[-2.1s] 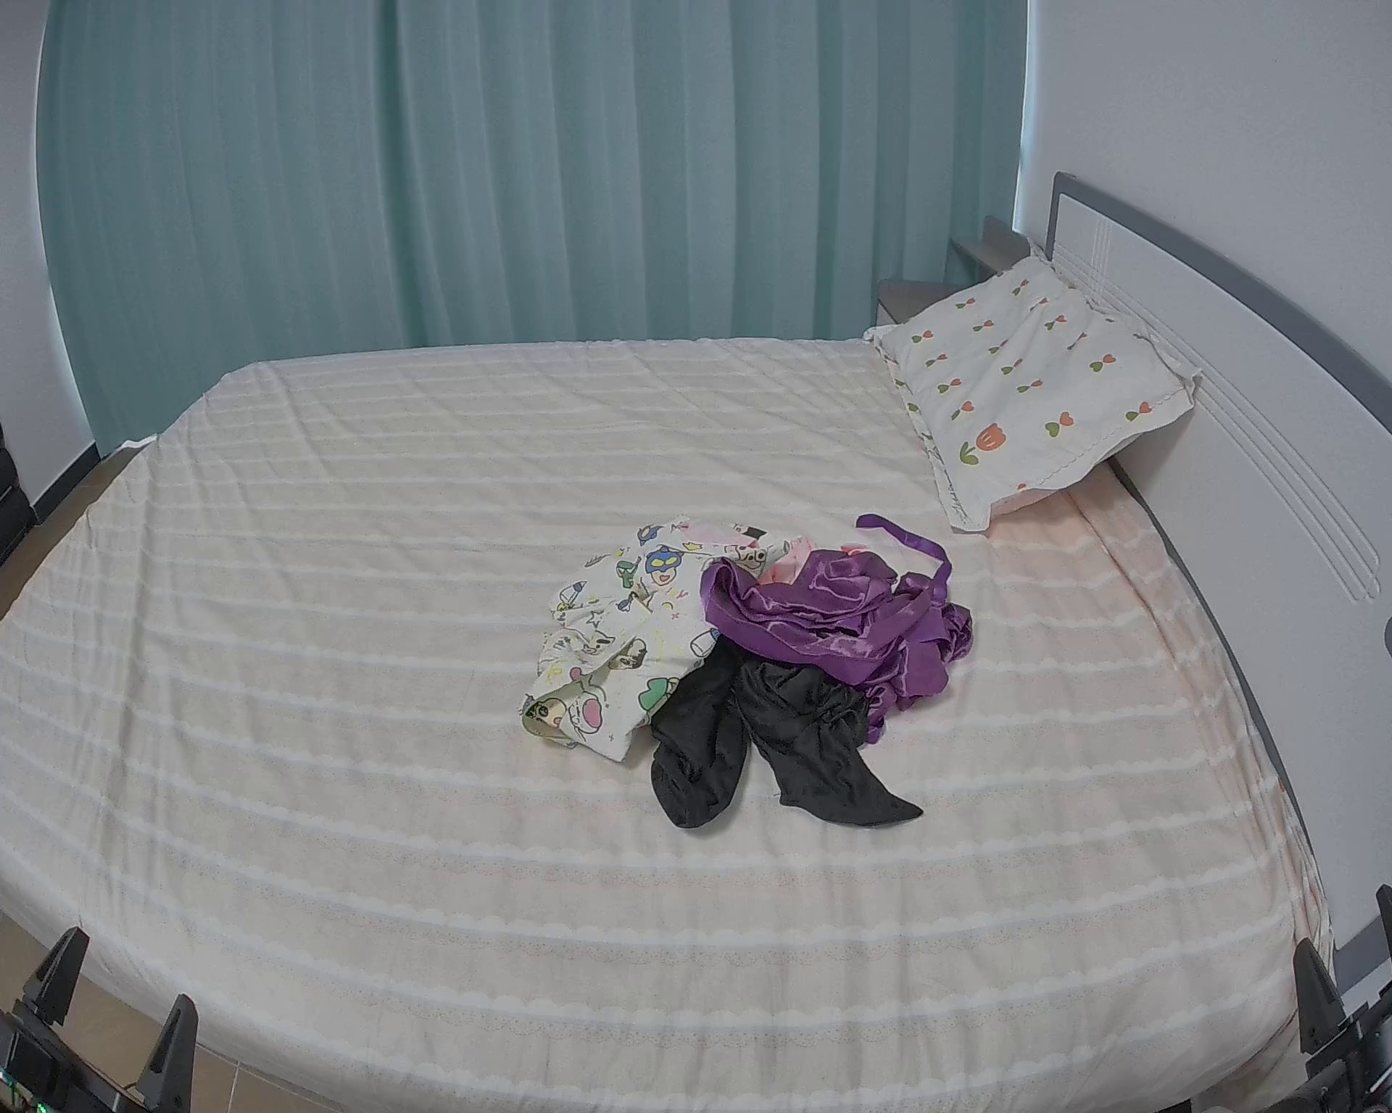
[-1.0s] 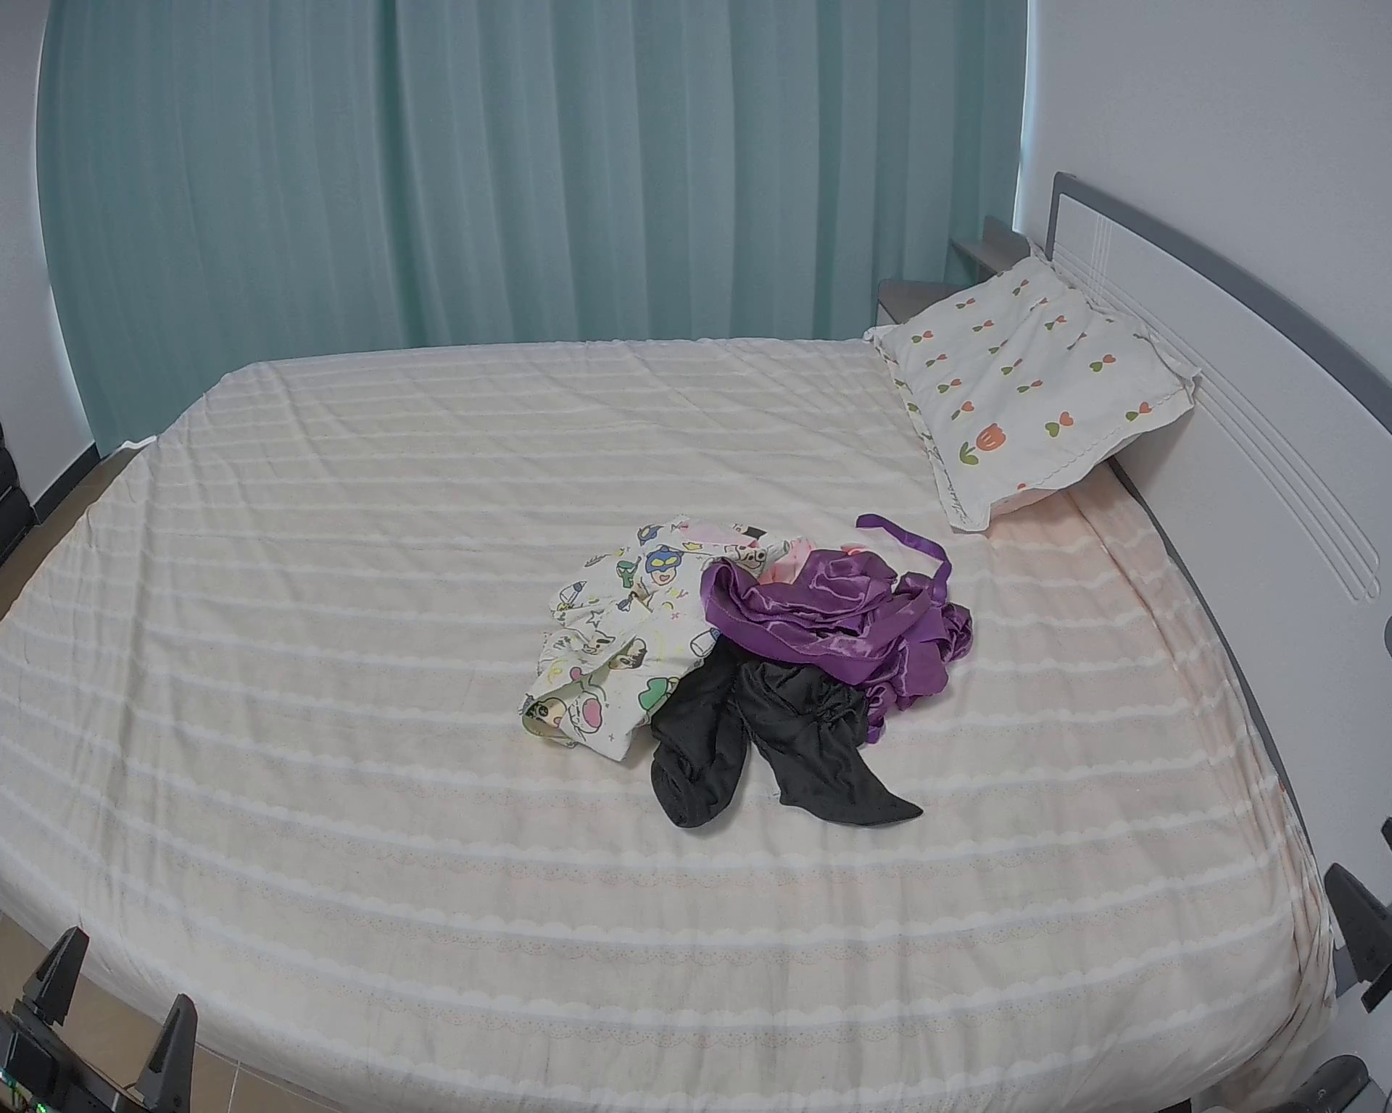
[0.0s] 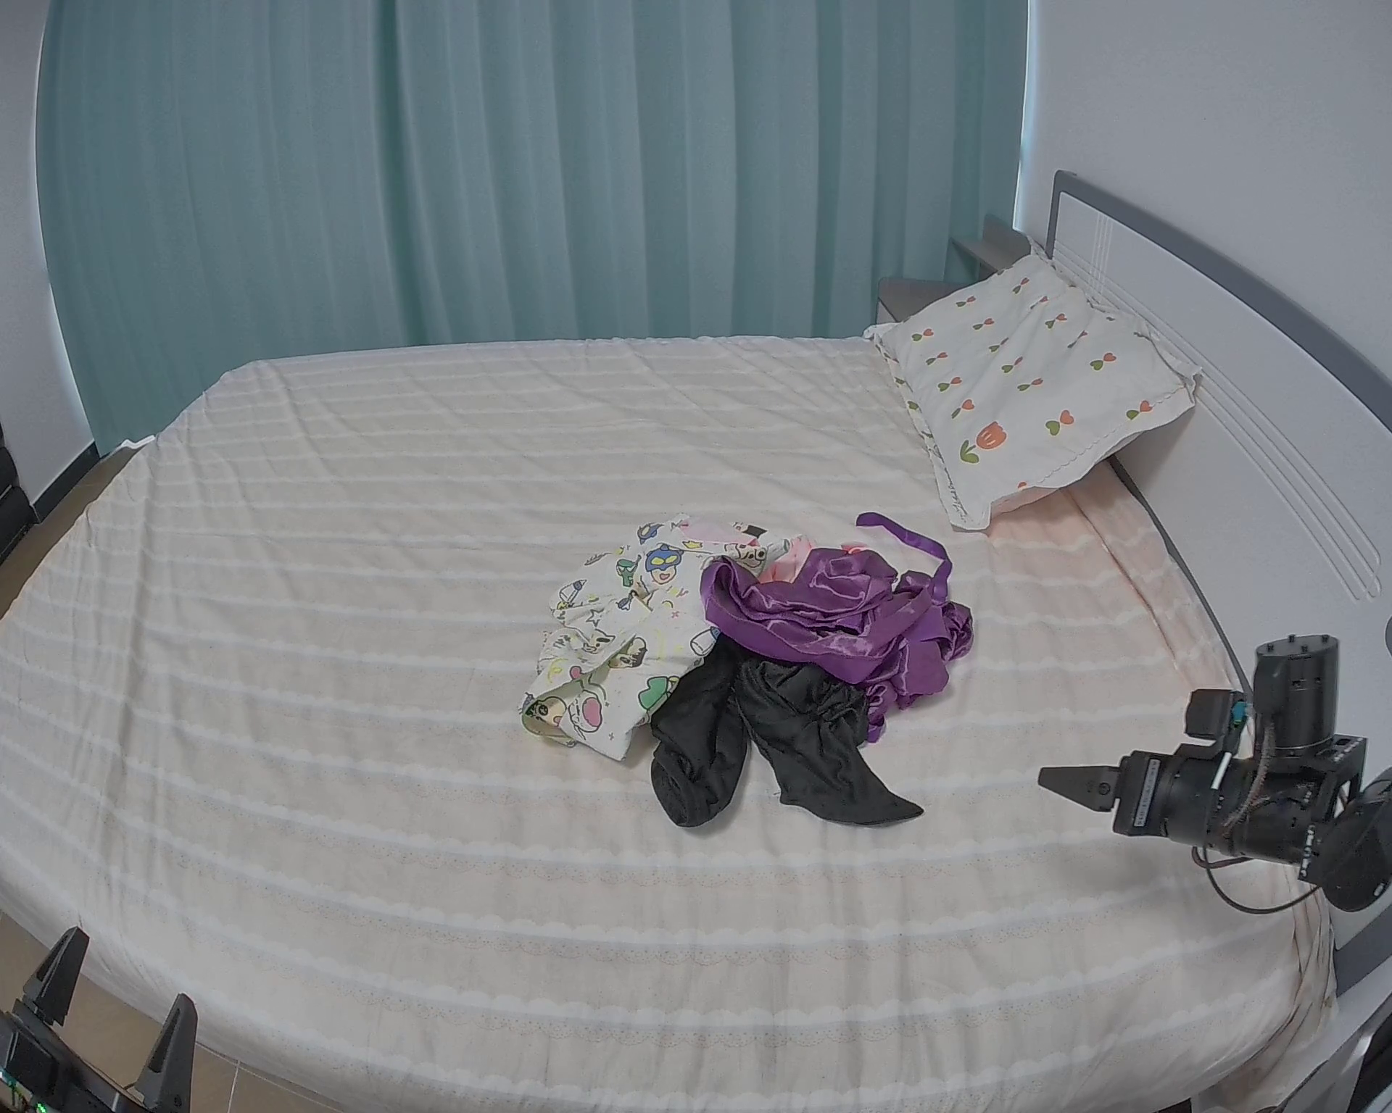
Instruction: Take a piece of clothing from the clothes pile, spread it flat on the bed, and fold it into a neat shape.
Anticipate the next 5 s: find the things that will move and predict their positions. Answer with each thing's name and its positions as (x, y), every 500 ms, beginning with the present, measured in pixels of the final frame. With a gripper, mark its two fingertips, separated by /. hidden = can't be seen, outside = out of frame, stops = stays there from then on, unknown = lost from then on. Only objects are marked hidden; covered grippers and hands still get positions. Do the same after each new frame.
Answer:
robot's left gripper: (81, 932)/(183, 996) (81, 932)/(183, 996) (82, 932)/(183, 996) (82, 933)/(183, 996) (81, 932)/(183, 996) (79, 932)/(177, 991) (9, 854)/(77, 896) (164, 848)/(249, 894) (344, 826)/(436, 810) (530, 766)/(618, 712) (616, 780)/(701, 734)
robot's right gripper: (1046, 772)/(1122, 779) (947, 758)/(1027, 777) (866, 755)/(948, 770) (825, 766)/(907, 778) (853, 781)/(858, 782) stops

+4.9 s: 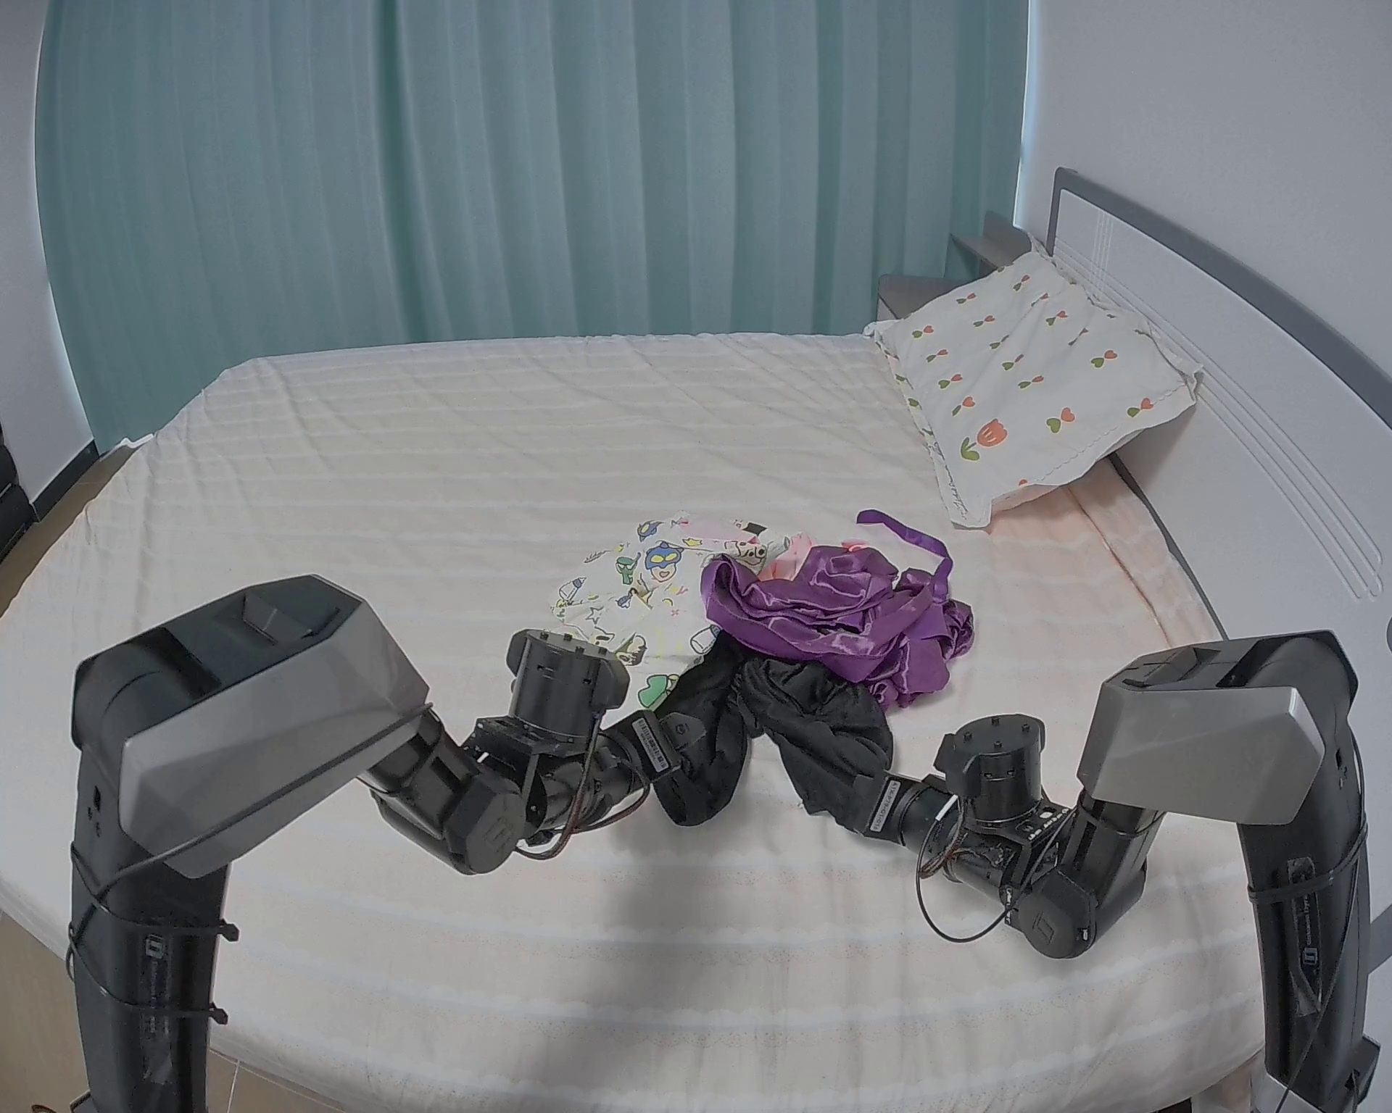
black T-shirt: (776, 730) (776, 730) (779, 721) (775, 700) (756, 684) (752, 692) (765, 725) (761, 735) (757, 713) (774, 689) (777, 670)
white cartoon-print garment: (637, 628) (637, 628) (637, 628) (639, 627) (643, 624) (646, 622) (647, 611) (648, 580) (670, 580) (742, 580) (818, 580)
purple satin garment: (848, 619) (848, 619) (848, 619) (847, 618) (845, 620) (841, 622) (835, 614) (827, 589) (844, 589) (907, 585) (978, 583)
pink garment: (787, 570) (787, 570) (787, 570) (786, 572) (781, 577) (777, 581) (773, 574) (768, 548) (787, 548) (859, 546) hidden
robot's left gripper: (607, 778)/(693, 730) (657, 794)/(739, 754) (679, 781)/(684, 779) (649, 644)/(653, 639) (500, 391)/(505, 383) (447, 497)/(451, 490) (450, 592)/(454, 585) (439, 593)/(443, 587) (405, 568)/(408, 562) (396, 535)/(400, 528) (385, 497)/(389, 490)
robot's right gripper: (862, 778)/(867, 779) (863, 777)/(867, 779) (863, 762)/(867, 764) (890, 649)/(894, 651) (1058, 355)/(1060, 360) (1070, 408)/(1072, 413) (1047, 476)/(1049, 480) (1047, 471)/(1049, 476) (1048, 463)/(1050, 468) (1053, 440)/(1055, 445) (1062, 407)/(1064, 412)

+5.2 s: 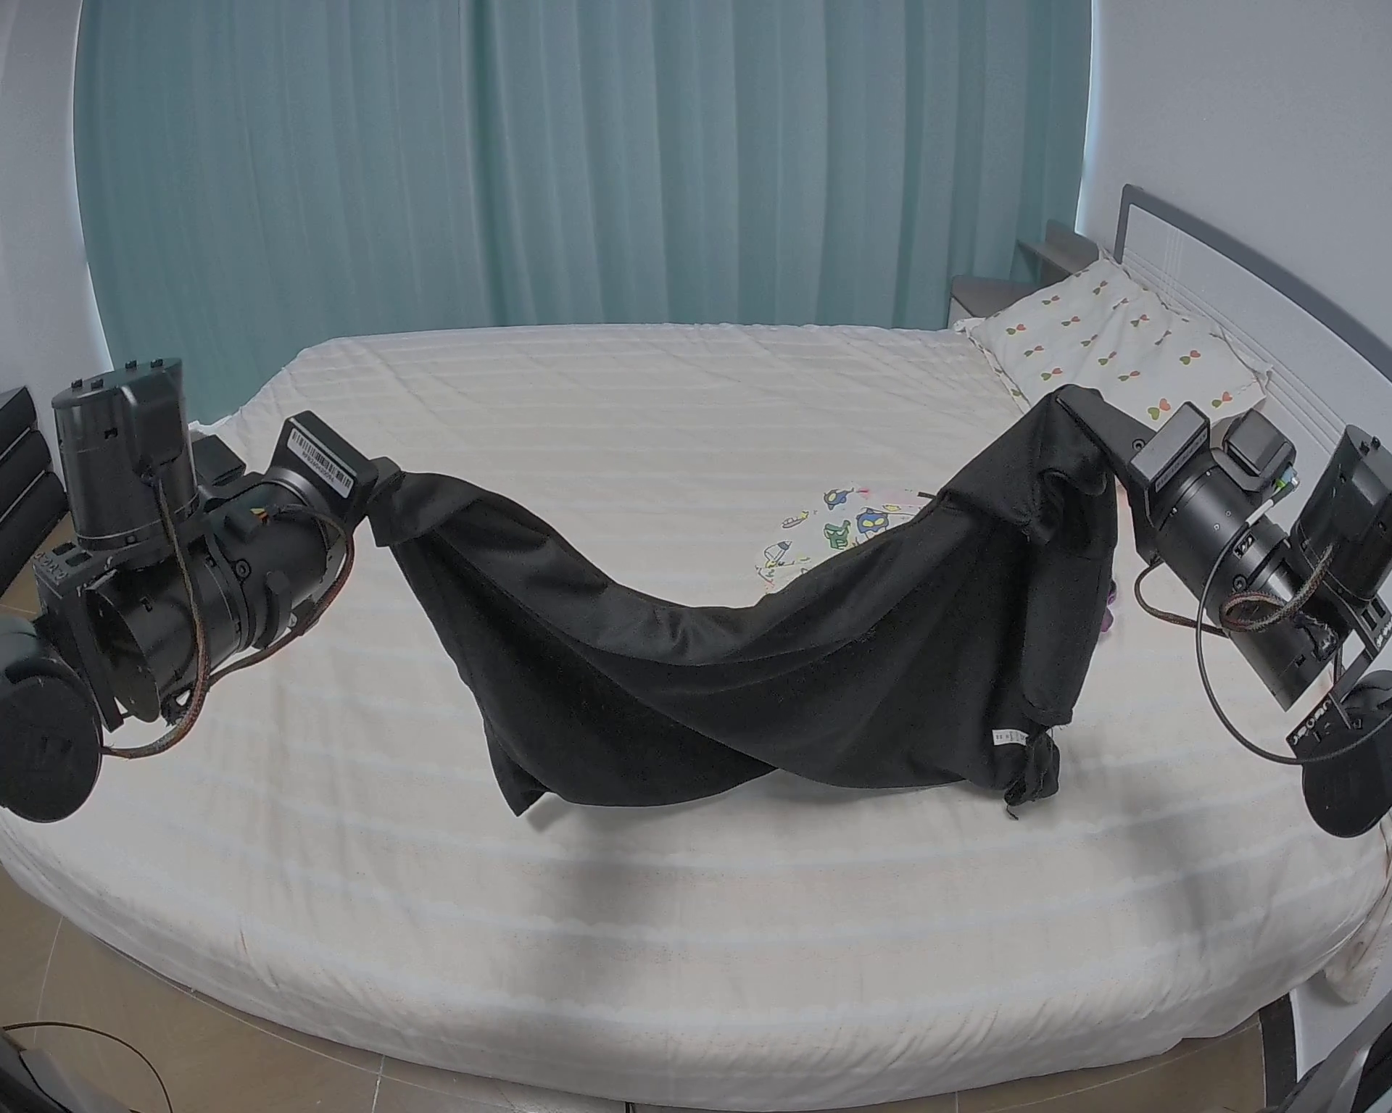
black T-shirt: (779, 663) (788, 673) (797, 683) (803, 695) (798, 708) (795, 698) (788, 676) (771, 685) (754, 694) (750, 736) (759, 812)
white cartoon-print garment: (848, 580) (901, 589) (954, 598) (998, 608) (1005, 620) (994, 600) (984, 582) (990, 592) (995, 601) (1005, 616) (1018, 635)
purple satin garment: (1007, 583) (1050, 590) (1092, 597) (1129, 606) (1135, 618) (1127, 602) hidden hidden hidden (1138, 614) (1151, 635)
robot's left gripper: (389, 478)/(392, 471) (408, 484)/(411, 477) (419, 509)/(422, 503) (418, 504)/(422, 497) (413, 542)/(416, 536) (365, 547)/(369, 540) (273, 461)/(275, 452) (232, 379)/(234, 370) (344, 470)/(348, 463) (426, 517)/(430, 512) (425, 610)/(477, 534)
robot's right gripper: (1069, 395)/(1070, 400) (1069, 406)/(1071, 411) (1072, 417)/(1074, 422) (1073, 419)/(1075, 424) (1073, 440)/(1075, 445) (1123, 454)/(1124, 460) (1299, 288)/(1296, 295) (1266, 135)/(1265, 144) (1053, 296)/(1055, 302) (979, 398)/(982, 403) (932, 449)/(976, 514)

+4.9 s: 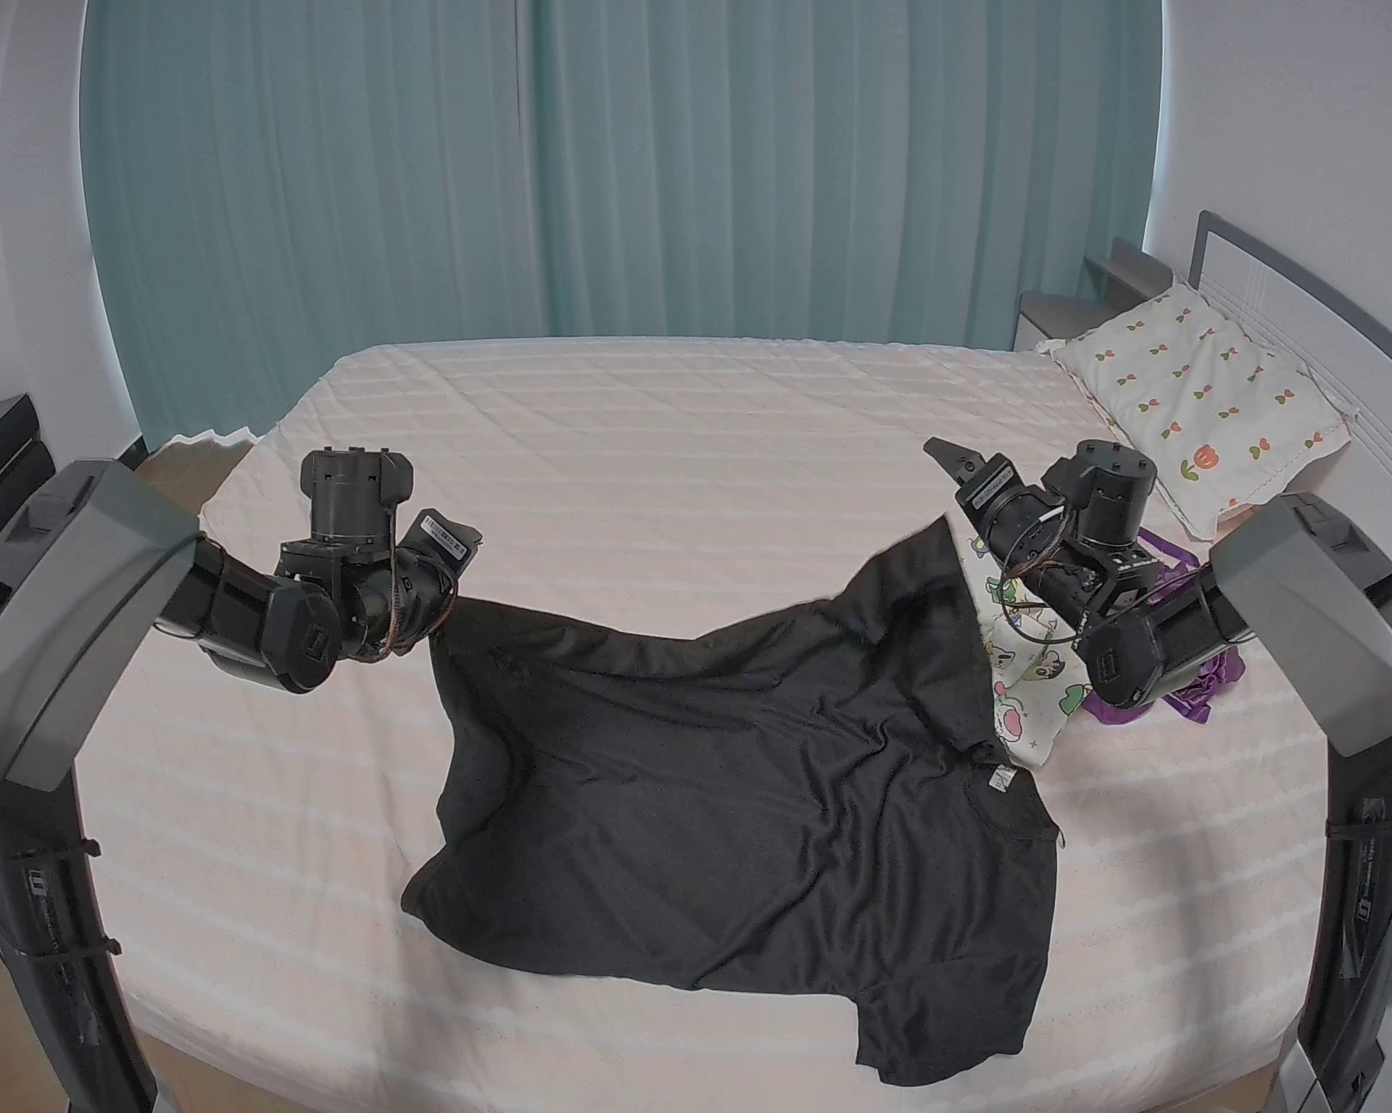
robot's left gripper: (434, 596)/(473, 540) (398, 617)/(450, 540) (408, 602)/(456, 521) (422, 546)/(431, 444) (429, 582)/(442, 479) (410, 598)/(428, 500) (339, 561)/(354, 470) (339, 629)/(356, 536) (366, 717)/(387, 614) (380, 729)/(393, 615) (384, 749)/(393, 636)
robot's right gripper: (935, 446)/(970, 502) (971, 487)/(1021, 548) (1016, 624)/(1068, 682) (1052, 673)/(1105, 730) (1028, 693)/(1086, 745) (850, 728)/(927, 762) (844, 786)/(924, 810) (867, 713)/(941, 749) (990, 684)/(1054, 732) (1021, 681)/(1072, 727) (1121, 609)/(1124, 613)

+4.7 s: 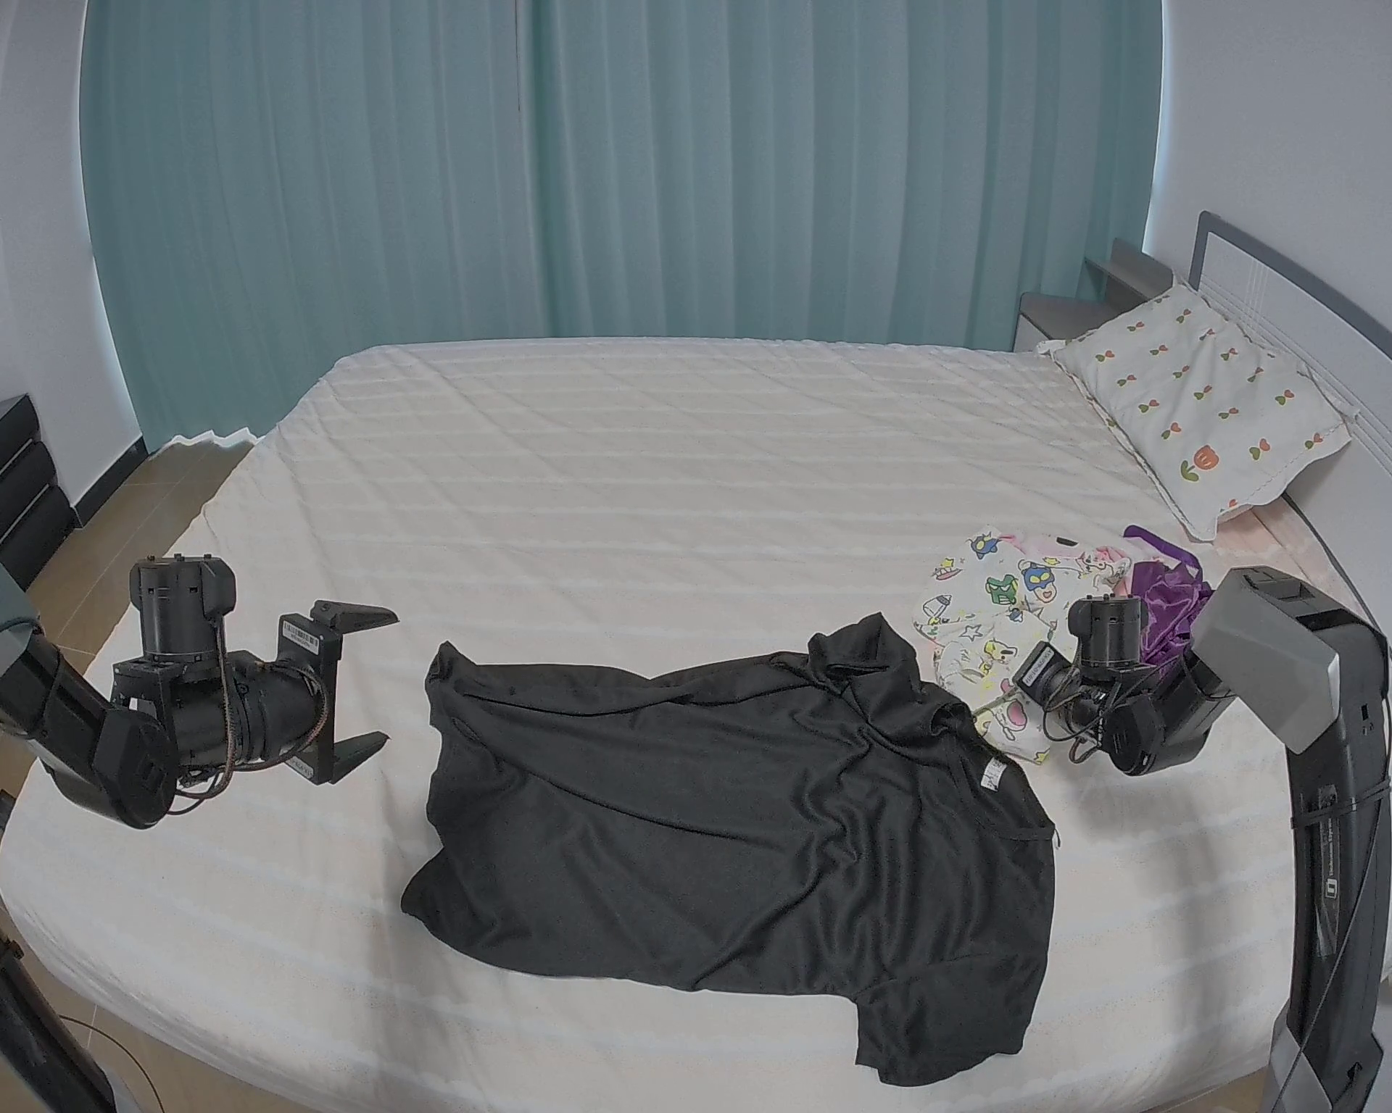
black T-shirt: (750, 830) (750, 830) (750, 830) (750, 830) (750, 830) (750, 830) (750, 830) (750, 830) (750, 787) (750, 751) (750, 739)
white cartoon-print garment: (1018, 635) (1054, 628) (1088, 627) (1112, 654) (1124, 685) (1132, 699) (1139, 709) (1144, 717) (1127, 683) (1111, 651) (1105, 639)
purple satin garment: (1151, 635) (1155, 635) (1161, 633) (1167, 627) (1173, 623) (1176, 621) (1178, 620) (1179, 619) (1166, 592) (1155, 569) (1151, 561)
pink garment: (1124, 589) hidden hidden (1078, 573) (1082, 579) (1084, 585) (1086, 591) (1087, 596) (1075, 569) (1064, 547) (1059, 539)
robot's left gripper: (382, 734)/(391, 620) (388, 755)/(397, 642) (394, 776)/(404, 663) (395, 785)/(406, 673) (403, 798)/(415, 685) (409, 804)/(423, 693) (416, 814)/(431, 703) (415, 818)/(433, 709) (402, 874)/(440, 780) (402, 877)/(461, 801) (425, 827)/(490, 762)
robot's right gripper: (1033, 674)/(1044, 685) (1180, 559)/(1183, 563) (1166, 621)/(1170, 624) (1212, 662)/(1214, 666) (1208, 734)/(1211, 737) (1243, 795)/(1246, 798) (1248, 761)/(1273, 817) (1289, 681)/(1305, 751) (1168, 708)/(1192, 785) (1094, 712)/(1124, 790) (1042, 764)/(1077, 833)

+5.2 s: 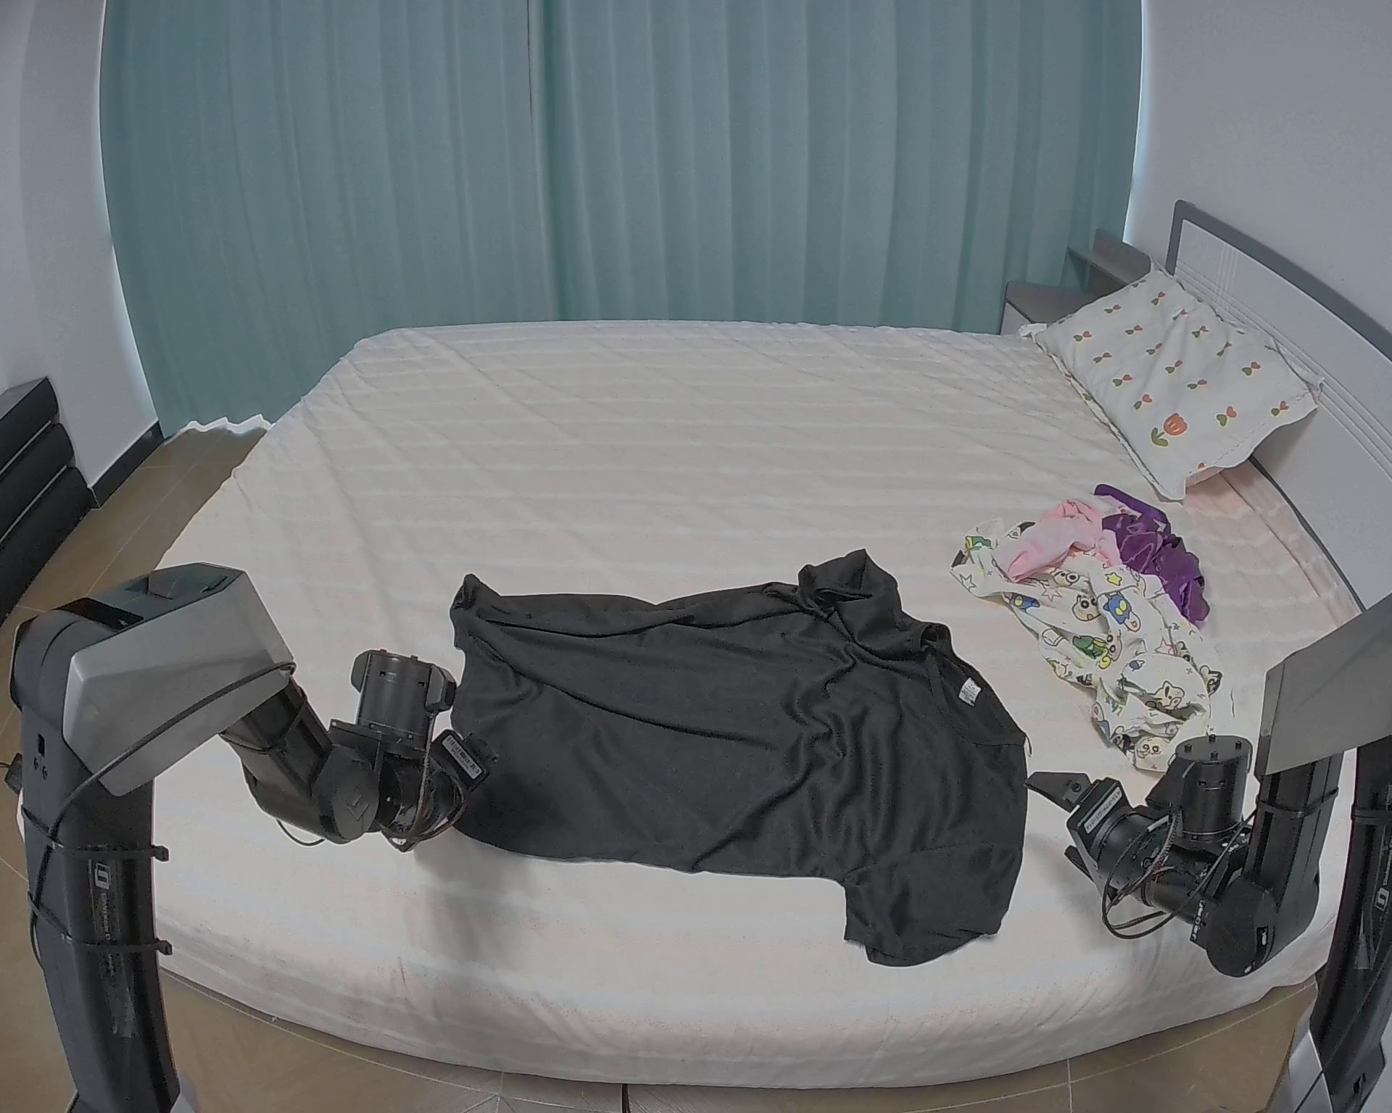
black T-shirt: (750, 739) (747, 741) (740, 746) (737, 748) (737, 748) (737, 763) (736, 804) (734, 823) (733, 828) (731, 828) (774, 828)
white cartoon-print garment: (1105, 639) (1105, 639) (1105, 639) (1105, 639) (1105, 639) (1105, 639) (1105, 639) (1105, 639) (1105, 639) (1105, 639) (1136, 637)
pink garment: (1059, 539) (1059, 539) (1059, 539) (1059, 539) (1059, 539) (1059, 539) (1059, 539) (1059, 539) (1059, 539) (1059, 539) (1087, 539)
robot's left gripper: (425, 821)/(491, 758) (441, 814)/(448, 808) (400, 867)/(404, 865) (388, 874)/(392, 871) (384, 871)/(388, 868) (375, 886)/(380, 883) (358, 950)/(363, 948) (331, 1004)/(392, 984) (337, 958)/(416, 909) (357, 933)/(426, 870) (357, 930)/(424, 865)
robot's right gripper: (1033, 779)/(1070, 847) (1031, 784)/(1068, 852) (1003, 829)/(1052, 886) (929, 904)/(996, 938) (945, 915)/(949, 917) (1003, 929)/(1007, 931) (1031, 979)/(1035, 980) (1018, 991)/(1053, 996) (996, 877)/(1063, 906) (992, 858)/(1047, 905) (992, 863)/(1047, 910)

